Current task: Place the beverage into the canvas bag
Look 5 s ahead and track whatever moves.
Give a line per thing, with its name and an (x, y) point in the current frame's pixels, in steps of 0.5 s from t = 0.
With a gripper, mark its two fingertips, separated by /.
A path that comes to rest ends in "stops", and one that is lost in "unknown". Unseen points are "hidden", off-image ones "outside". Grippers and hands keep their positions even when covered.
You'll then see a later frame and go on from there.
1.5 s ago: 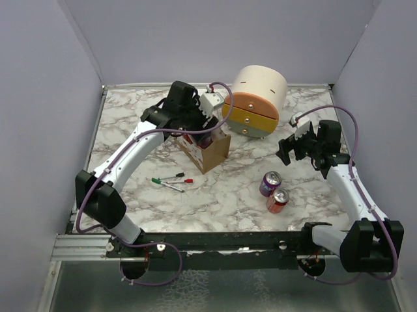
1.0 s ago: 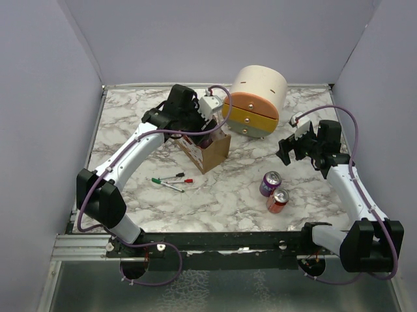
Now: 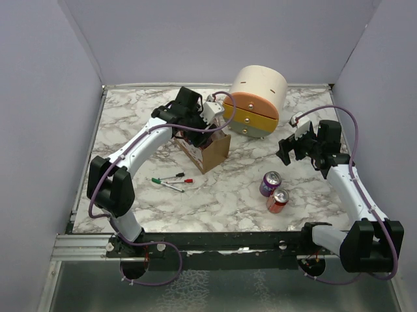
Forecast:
robot's left gripper: (196, 130)/(205, 142) (197, 123)/(206, 136) (201, 122)/(209, 136) (200, 128)/(208, 141) (200, 130)/(207, 143) (197, 134)/(205, 146) (194, 134)/(204, 145) (194, 134)/(204, 145) (193, 135)/(203, 146) (190, 130)/(203, 143) (190, 126)/(204, 139)

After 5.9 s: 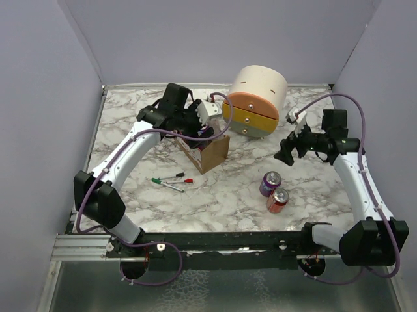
brown canvas bag: (203, 143) (203, 143) (203, 143) (203, 142) (203, 141) (203, 141) (207, 144) (217, 156) (224, 164) stops
purple soda can: (270, 184) (270, 184) (270, 184) (269, 183) (267, 176) (267, 167) (266, 153) (262, 142) (255, 136) (239, 146) (234, 156)
purple soda can: (202, 143) (202, 143) (202, 143) hidden hidden hidden hidden hidden hidden (219, 166) (219, 166)
robot's left gripper: (200, 124)/(207, 142) (204, 122)/(211, 141) (204, 123)/(212, 141) (208, 132)/(213, 150) (210, 136)/(216, 153) (214, 145)/(217, 152) (224, 160)/(224, 160) (240, 177)/(239, 185) (239, 156)/(236, 173) (205, 132)/(207, 148) (206, 131)/(210, 144)
robot's right gripper: (274, 155)/(287, 138) (273, 179)/(281, 159) (267, 190)/(274, 170) (265, 187)/(271, 174) (263, 179)/(270, 166) (263, 171)/(272, 159) (263, 157)/(273, 144) (254, 147)/(261, 133) (252, 144)/(257, 127) (239, 154)/(239, 137) (233, 160)/(236, 144)

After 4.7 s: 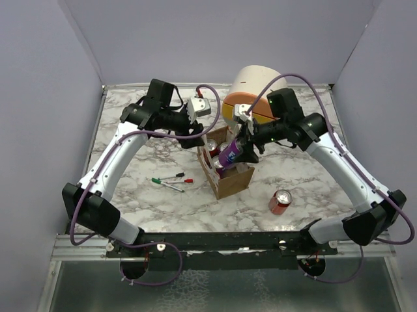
purple soda can: (231, 153) (236, 158) (236, 160) (235, 163) (234, 164) stops
robot's left gripper: (201, 129)/(205, 144) (209, 130)/(212, 144) (210, 130)/(213, 141) (209, 138)/(212, 148) (209, 142)/(211, 152) (209, 144)/(211, 155) (209, 145)/(210, 156) stops
robot's right gripper: (233, 159)/(234, 142) (234, 161)/(237, 146) (236, 164)/(240, 149) (234, 168)/(239, 154) (232, 167)/(238, 154) (231, 169)/(238, 157) (231, 171)/(238, 158) (229, 171)/(236, 159) (228, 171)/(235, 159) (228, 172)/(235, 159) (227, 170)/(235, 153)

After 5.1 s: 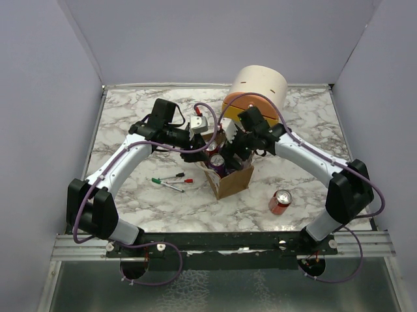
red cola can: (280, 202) (280, 202) (280, 202) (280, 202) (280, 202) (276, 196) (270, 186) (256, 165) (238, 154) (230, 159) (229, 166)
robot's left gripper: (208, 148)/(209, 159) (207, 149)/(208, 160) (206, 131)/(209, 144) (203, 122)/(209, 138) (200, 118)/(209, 137) (200, 118)/(209, 137) (200, 121)/(206, 141) (202, 124)/(207, 144) (201, 129)/(208, 143) stops
robot's right gripper: (226, 166)/(234, 150) (227, 153)/(235, 133) (251, 168)/(257, 145) (269, 199)/(272, 175) (276, 208)/(281, 186) (279, 207)/(283, 192) (274, 195)/(278, 179) (261, 172)/(264, 154) (243, 154)/(246, 138) (231, 166)/(233, 151) (235, 172)/(235, 156)

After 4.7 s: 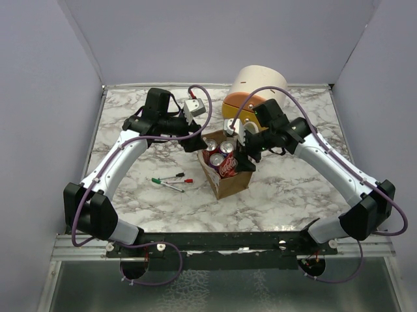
red cola can: (230, 164) (229, 168) (229, 169) (228, 170) (227, 171) (226, 171) (226, 172) (226, 173) stops
robot's left gripper: (201, 131)/(207, 146) (201, 131)/(207, 146) (201, 132)/(207, 147) (200, 132)/(205, 148) (198, 133)/(204, 149) (198, 133)/(203, 149) (196, 134)/(201, 150) (195, 134)/(199, 151) (192, 132)/(197, 149) stops
robot's right gripper: (234, 170)/(235, 154) (233, 174)/(234, 158) (231, 177)/(232, 162) (228, 179)/(231, 165) (226, 179)/(229, 166) (223, 180)/(227, 167) (224, 181)/(226, 167) (225, 181)/(225, 166) (225, 183)/(224, 167) (224, 185)/(222, 168) (223, 186)/(222, 170)

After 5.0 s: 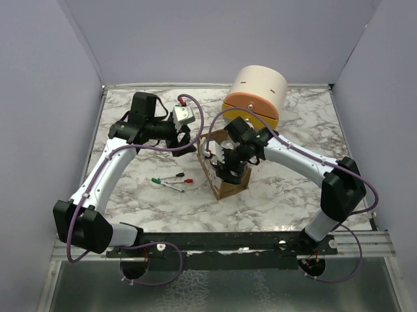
robot's left gripper: (191, 131)/(197, 149) (191, 131)/(196, 149) (191, 131)/(196, 149) (190, 131)/(196, 148) (190, 131)/(196, 148) (190, 131)/(196, 148) (188, 129)/(194, 147) (170, 113)/(183, 128) (131, 99)/(156, 108) (125, 97)/(151, 104) (119, 95)/(147, 102)
robot's right gripper: (223, 186)/(222, 170) (222, 186)/(222, 169) (219, 182)/(220, 165) (220, 177)/(221, 159) (225, 178)/(227, 162) (221, 178)/(224, 161) (223, 164)/(228, 144) (248, 131)/(259, 113) (287, 115)/(312, 105) (299, 110)/(327, 103) (305, 119)/(336, 113)

